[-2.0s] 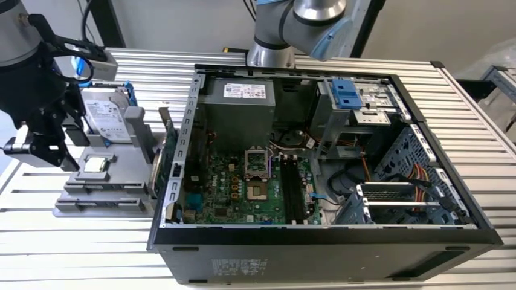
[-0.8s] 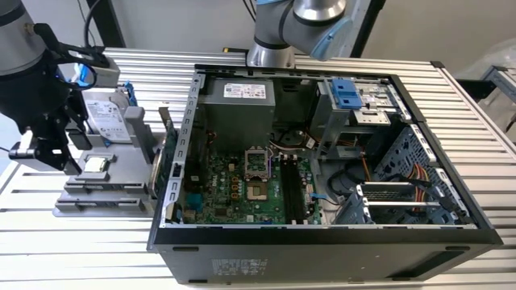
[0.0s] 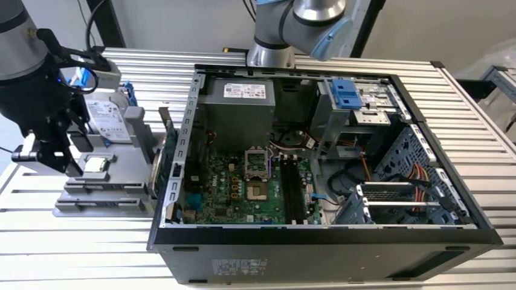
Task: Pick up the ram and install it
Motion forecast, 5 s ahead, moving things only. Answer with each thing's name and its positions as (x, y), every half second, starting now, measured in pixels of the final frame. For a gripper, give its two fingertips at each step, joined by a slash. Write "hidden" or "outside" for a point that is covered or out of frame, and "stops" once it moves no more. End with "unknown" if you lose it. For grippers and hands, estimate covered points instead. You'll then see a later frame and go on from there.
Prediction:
gripper: (87, 137)/(68, 181) (88, 138)/(69, 182) (89, 139)/(69, 183) (90, 141)/(70, 185) (90, 142)/(71, 186) (92, 144)/(73, 188) (92, 145)/(74, 189) (93, 147)/(75, 190) stops

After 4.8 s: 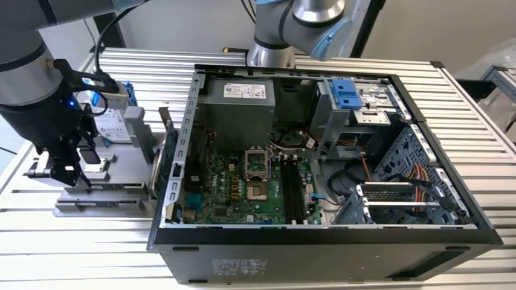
gripper: (95, 150)/(77, 194) (95, 150)/(77, 194) (96, 150)/(78, 194) (96, 152)/(79, 196) (97, 154)/(79, 198) (98, 156)/(80, 199) (99, 158)/(81, 201) (99, 160)/(82, 203) (99, 162)/(82, 206) (100, 165)/(83, 209) (101, 167)/(84, 211)

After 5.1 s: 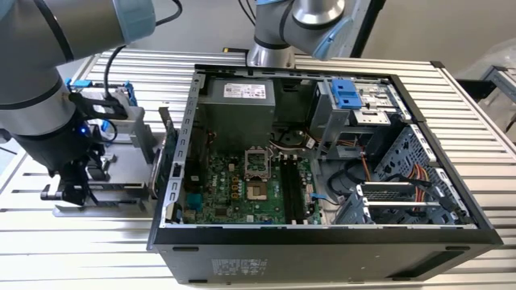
gripper: (101, 167)/(84, 211) (103, 168)/(86, 212) (104, 170)/(88, 213) (105, 171)/(89, 214) (106, 172)/(90, 216) (107, 174)/(91, 217) (107, 177)/(91, 220) stops

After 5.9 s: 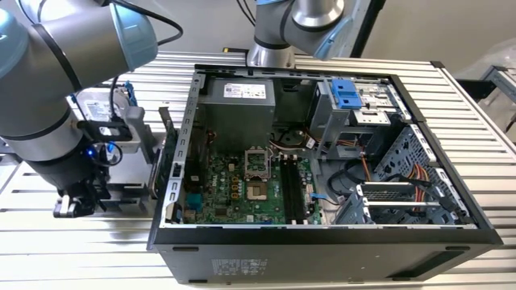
gripper: (107, 180)/(91, 224) (107, 180)/(91, 224) (107, 180)/(91, 224) (102, 204)/(102, 204) (102, 204)/(102, 204) (102, 204)/(102, 204) (102, 204)/(102, 204) (101, 203)/(101, 203) (100, 202)/(100, 202) stops

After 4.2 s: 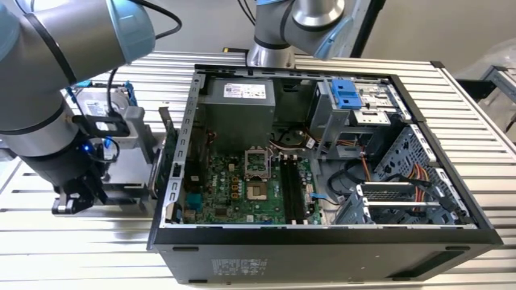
RAM stick: (98, 201) (97, 200) (96, 199) (95, 198) (94, 197) (93, 196) (93, 195) (92, 193) (91, 192) stops
gripper: (100, 201)/(100, 201) (99, 200)/(99, 200) (98, 199)/(98, 199) (97, 198)/(97, 198) (96, 196)/(96, 196) (95, 195)/(95, 195) (95, 194)/(95, 194) (94, 193)/(94, 193) (92, 192)/(92, 192) stops

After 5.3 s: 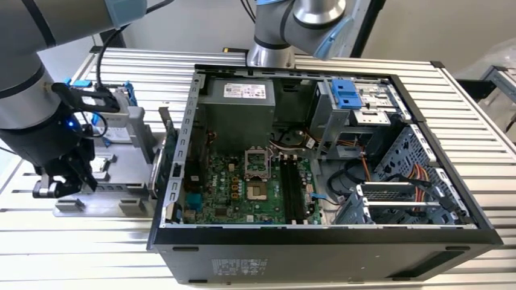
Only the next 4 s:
RAM stick: (88, 188) (87, 187) (86, 186) (85, 185) (84, 183) (83, 182) stops
gripper: (90, 188)/(90, 188) (89, 187)/(89, 187) (88, 185)/(88, 185) (87, 184)/(87, 184) (86, 183)/(86, 183) (85, 181)/(85, 181) (83, 179)/(83, 179) stops

